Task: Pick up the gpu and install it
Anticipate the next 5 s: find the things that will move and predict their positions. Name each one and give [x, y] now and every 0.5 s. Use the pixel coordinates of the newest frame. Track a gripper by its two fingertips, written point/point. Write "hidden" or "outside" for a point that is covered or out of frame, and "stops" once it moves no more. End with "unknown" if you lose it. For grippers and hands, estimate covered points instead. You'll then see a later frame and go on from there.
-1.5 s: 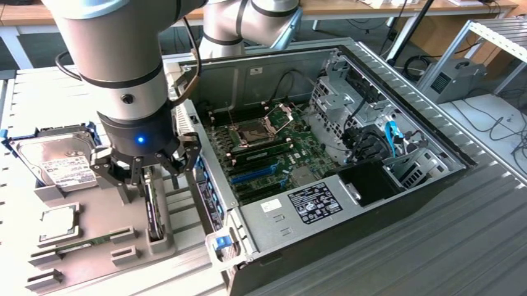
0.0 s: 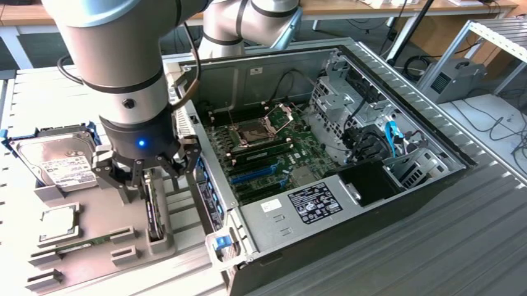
gripper: [176, 187]/[147, 194] [176, 187]/[147, 194] [175, 191]/[147, 198] [163, 191]/[135, 198] [155, 196]/[145, 198] [155, 196]/[145, 198] [154, 195]/[144, 197] stops

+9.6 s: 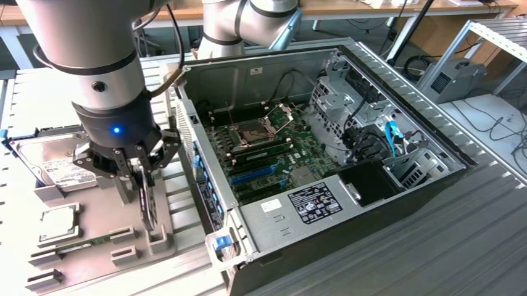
gripper: [150, 182]/[140, 185] [150, 181]/[139, 184] [150, 180]/[139, 183] [150, 179]/[138, 182] [149, 178]/[138, 180] [149, 176]/[137, 179] [148, 175]/[137, 178] [148, 174]/[137, 177] stops

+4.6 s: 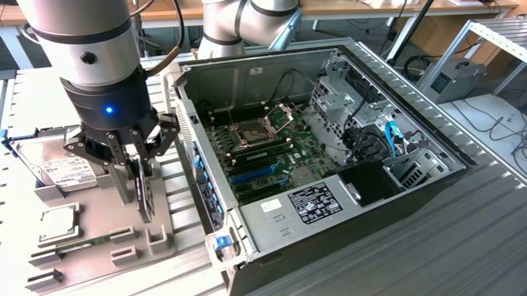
graphics card: [143, 183] [143, 181] [142, 180] [142, 179] [141, 178] [141, 177] [141, 176] [141, 175] stops
gripper: [147, 172]/[136, 175] [147, 171]/[135, 173] [147, 170]/[135, 172] [146, 169]/[135, 171] [146, 168]/[134, 170] [146, 167]/[134, 169] [145, 166]/[133, 168] stops

